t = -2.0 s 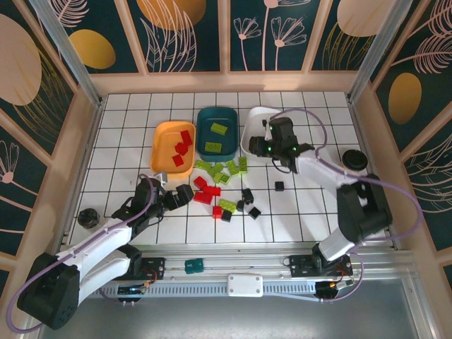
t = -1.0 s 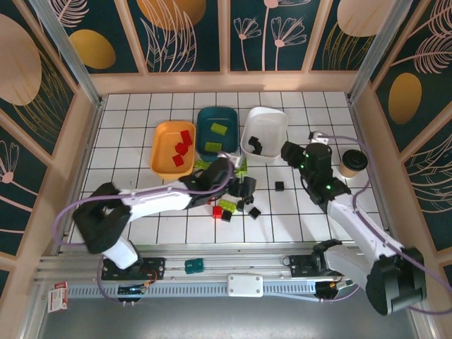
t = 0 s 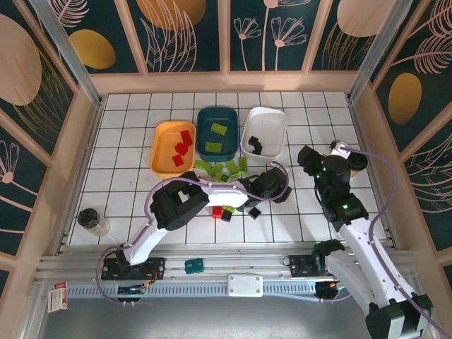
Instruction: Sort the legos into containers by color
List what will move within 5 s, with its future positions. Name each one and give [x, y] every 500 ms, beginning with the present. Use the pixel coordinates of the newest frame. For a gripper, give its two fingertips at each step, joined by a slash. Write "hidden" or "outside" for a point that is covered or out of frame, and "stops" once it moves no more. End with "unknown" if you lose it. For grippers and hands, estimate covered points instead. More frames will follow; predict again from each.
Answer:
black lego brick: [254, 213] [254, 213] [254, 213] [254, 213] [254, 213] hidden hidden hidden hidden [263, 142] [263, 142]
robot's left gripper: [272, 180]/[286, 188] [270, 184]/[277, 189] [255, 146]/[263, 147] [251, 138]/[268, 140] [219, 150]/[239, 151] [186, 183]/[204, 182] [177, 189]/[196, 186] [179, 194]/[199, 192] [190, 198]/[209, 200] [207, 206]/[224, 212] [214, 208]/[222, 211]
robot's right gripper: [307, 148]/[322, 156] [308, 147]/[323, 155] [307, 148]/[322, 156] [294, 159]/[309, 165] [251, 198]/[266, 195] [250, 216]/[264, 212] [254, 213]/[260, 211] [258, 148]/[265, 148] [250, 135]/[265, 136] [255, 155]/[270, 156] [262, 155]/[278, 157]

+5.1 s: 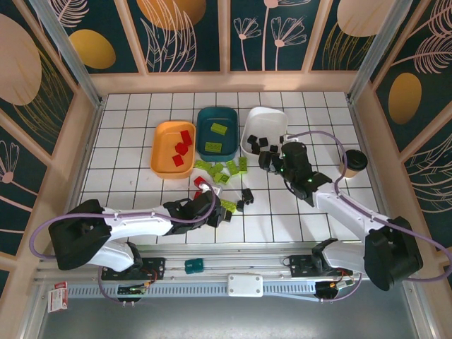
black lego brick: [249, 199] [249, 199] [249, 199] hidden hidden hidden hidden hidden hidden hidden [263, 150]
robot's left gripper: [215, 208]/[221, 210] [189, 170]/[195, 169] [164, 147]/[172, 143] [164, 136]/[184, 126] [165, 159]/[184, 151] [165, 164]/[185, 157] [172, 171]/[191, 165] [193, 192]/[212, 193] [212, 214]/[230, 221] [220, 213]/[230, 218] [223, 189]/[231, 191]
robot's right gripper: [263, 155]/[279, 156] [266, 158]/[282, 160] [253, 172]/[268, 171] [245, 192]/[260, 191] [248, 194]/[259, 194] [253, 196]/[266, 196] [256, 188]/[262, 188] [259, 137]/[268, 139] [257, 141]/[271, 143] [263, 151]/[278, 153] [268, 162]/[282, 164]

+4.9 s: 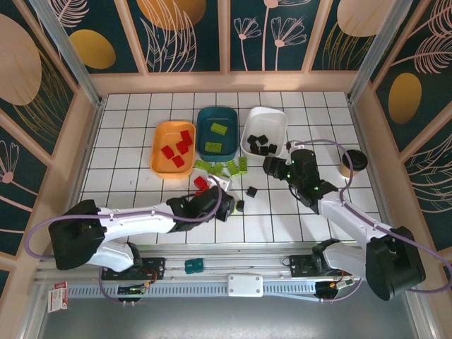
robot's left gripper: [224, 198]/[231, 201] [248, 140]/[255, 141] [248, 136]/[266, 138] [219, 142]/[241, 142] [193, 168]/[214, 168] [187, 183]/[208, 182] [184, 190]/[204, 188] [184, 193]/[205, 192] [191, 179]/[212, 180] [191, 182]/[207, 182] [195, 181]/[205, 181]
robot's right gripper: [267, 160]/[282, 162] [269, 172]/[283, 174] [255, 190]/[270, 192] [248, 187]/[263, 189] [250, 188]/[257, 189] [260, 165]/[266, 165] [252, 134]/[262, 135] [245, 137]/[259, 137] [248, 149]/[262, 149] [250, 150]/[265, 149] [251, 151]/[265, 151]

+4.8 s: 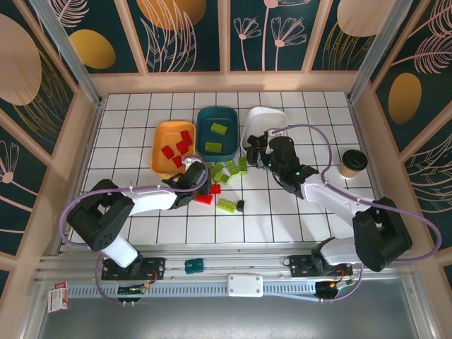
black lego brick: [240, 206] [240, 206] [240, 206] hidden hidden hidden hidden hidden [256, 129] stops
robot's left gripper: [194, 181]/[205, 180] [196, 170]/[205, 170] [162, 153]/[170, 150] [163, 140]/[184, 130] [165, 162]/[184, 155] [166, 171]/[185, 163] [167, 177]/[186, 170] [174, 190]/[192, 185] [189, 201]/[212, 204] [194, 194]/[212, 197] [194, 192]/[208, 194]
robot's right gripper: [251, 150]/[265, 150] [252, 152]/[266, 152] [244, 163]/[258, 161] [232, 199]/[246, 195] [235, 205]/[245, 204] [238, 206]/[246, 205] [255, 157]/[261, 158] [251, 134]/[263, 135] [250, 137]/[263, 138] [254, 141]/[268, 142] [256, 143]/[270, 144]

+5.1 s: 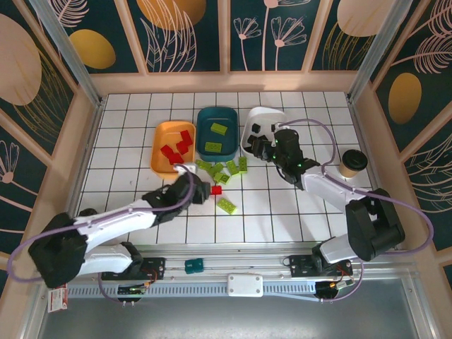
red lego brick: [174, 159] [174, 159] [174, 159] [174, 159] hidden hidden [174, 159] [174, 159] [174, 167] stops
long red lego brick: [213, 190] [213, 190] [213, 190] [213, 190] hidden hidden [199, 179] [172, 147] stops
robot's left gripper: [191, 184]/[205, 185] [162, 137]/[174, 131] [165, 134]/[181, 127] [161, 137]/[182, 127] [155, 160]/[175, 151] [155, 163]/[175, 154] [148, 167]/[168, 157] [142, 172]/[162, 161] [146, 174]/[166, 163] [152, 180]/[171, 170] [153, 180]/[172, 170]
robot's right gripper: [257, 144]/[271, 145] [242, 163]/[256, 162] [229, 188]/[243, 184] [209, 193]/[228, 188] [203, 193]/[224, 189] [204, 192]/[220, 189] [192, 181]/[206, 176] [169, 142]/[183, 138] [182, 154]/[197, 147] [217, 209]/[232, 198] [222, 210]/[231, 203]

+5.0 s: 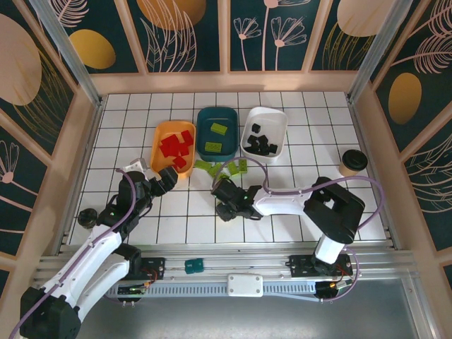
small green lego brick: [225, 179] hidden [225, 179] [225, 179] [225, 179] [227, 180] [232, 198] stops
robot's left gripper: [153, 180]/[172, 170] [156, 181]/[175, 172] [162, 180]/[181, 173] [190, 178]/[206, 177] [211, 170]/[224, 171] [219, 173]/[226, 174] [219, 192]/[230, 194] [210, 193]/[218, 195] [208, 198]/[227, 203] [212, 202]/[220, 204] [211, 148]/[218, 148]
robot's right gripper: [222, 210]/[231, 203] [218, 183]/[223, 180] [211, 132]/[220, 130] [219, 136]/[235, 135] [244, 158]/[259, 158] [247, 167]/[262, 166] [239, 180]/[254, 177] stops

